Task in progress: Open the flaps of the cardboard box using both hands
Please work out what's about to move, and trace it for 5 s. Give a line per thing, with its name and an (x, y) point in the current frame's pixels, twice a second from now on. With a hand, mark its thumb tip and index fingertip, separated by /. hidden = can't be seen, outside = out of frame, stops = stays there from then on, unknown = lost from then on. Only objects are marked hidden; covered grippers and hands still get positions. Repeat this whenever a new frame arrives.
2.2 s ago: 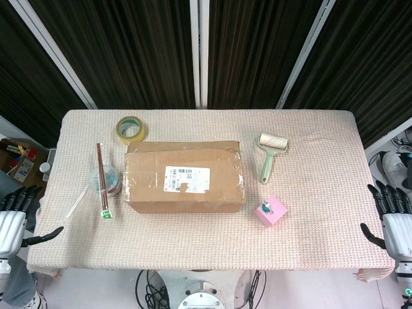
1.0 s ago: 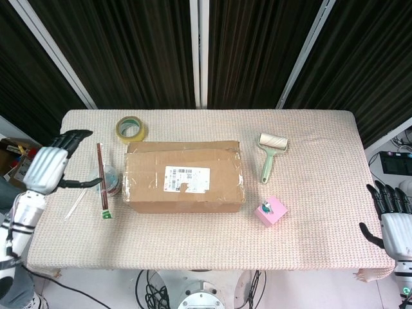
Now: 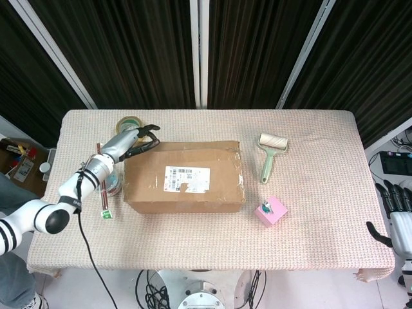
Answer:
brown cardboard box: (184, 176) (184, 176) (184, 176) (184, 176) (183, 189) (183, 188) (184, 182) stops
left robot hand: (159, 142)/(157, 140) (164, 151)/(161, 150) (169, 156)/(163, 149) (173, 162)/(170, 154) (166, 182)/(166, 190) (137, 189)/(138, 171) (82, 206)/(71, 165) (54, 224)/(35, 183) (50, 229)/(31, 188) (48, 229)/(29, 187) (45, 227)/(26, 186)
right robot hand: (368, 222)/(376, 183) (370, 220)/(378, 183) (370, 220)/(377, 182) (367, 219)/(374, 182) (362, 219)/(369, 182) (349, 212)/(353, 174) (297, 197)/(287, 160) (235, 195)/(214, 161) (211, 194)/(188, 162) (209, 184)/(188, 149) (214, 153)/(196, 116)

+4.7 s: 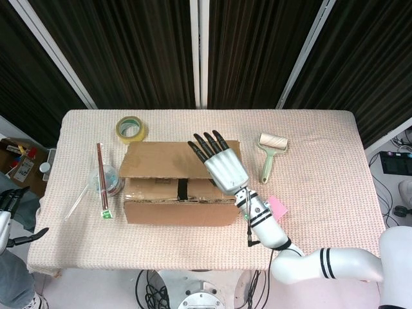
brown cardboard box: (183, 182) (183, 178) (184, 164) (184, 178) (184, 178) (184, 178) (184, 178) (187, 179) (193, 181) (196, 180) (198, 179)
left robot hand: (48, 229)/(30, 187) (43, 227)/(23, 185) (39, 227)/(19, 185) (46, 227)/(28, 184) (51, 225)/(33, 183) (51, 226)/(33, 183) (50, 226)/(32, 183) (49, 227)/(32, 183) (53, 226)/(36, 183) (61, 224)/(45, 181) (68, 224)/(55, 180)
right robot hand: (210, 179)/(189, 142) (218, 135)/(201, 99) (222, 106)/(207, 65) (190, 131)/(171, 102) (205, 161)/(197, 162) (201, 174)/(189, 170) (198, 180)/(184, 174) (198, 179)/(185, 174) (207, 173)/(195, 166) (231, 166)/(219, 158) (259, 160)/(245, 155)

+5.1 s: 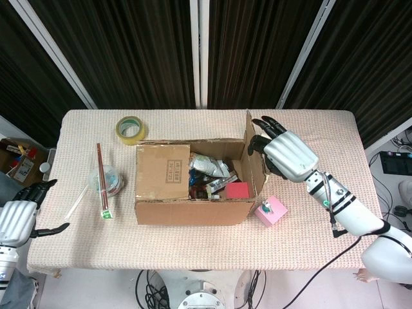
brown cardboard box: (198, 179) (206, 178) (204, 181) (204, 181) (204, 181) (204, 181) (204, 181) (196, 180) (195, 180) (189, 180) (185, 181)
left robot hand: (69, 223)/(57, 180) (75, 224)/(63, 180) (86, 210)/(77, 164) (156, 185)/(160, 138) (207, 185)/(216, 149) (207, 199)/(203, 176) (195, 200)/(192, 170) (181, 192)/(176, 162) (158, 178)/(146, 154) (115, 170)/(96, 156) (86, 169)/(66, 162)
right robot hand: (265, 159)/(250, 154) (303, 159)/(280, 147) (324, 154)/(298, 127) (348, 158)/(325, 124) (365, 160)/(345, 125) (373, 160)/(354, 125) (369, 160)/(351, 124) (363, 158)/(344, 124) (351, 158)/(332, 124) (341, 160)/(321, 127) (340, 162)/(320, 130)

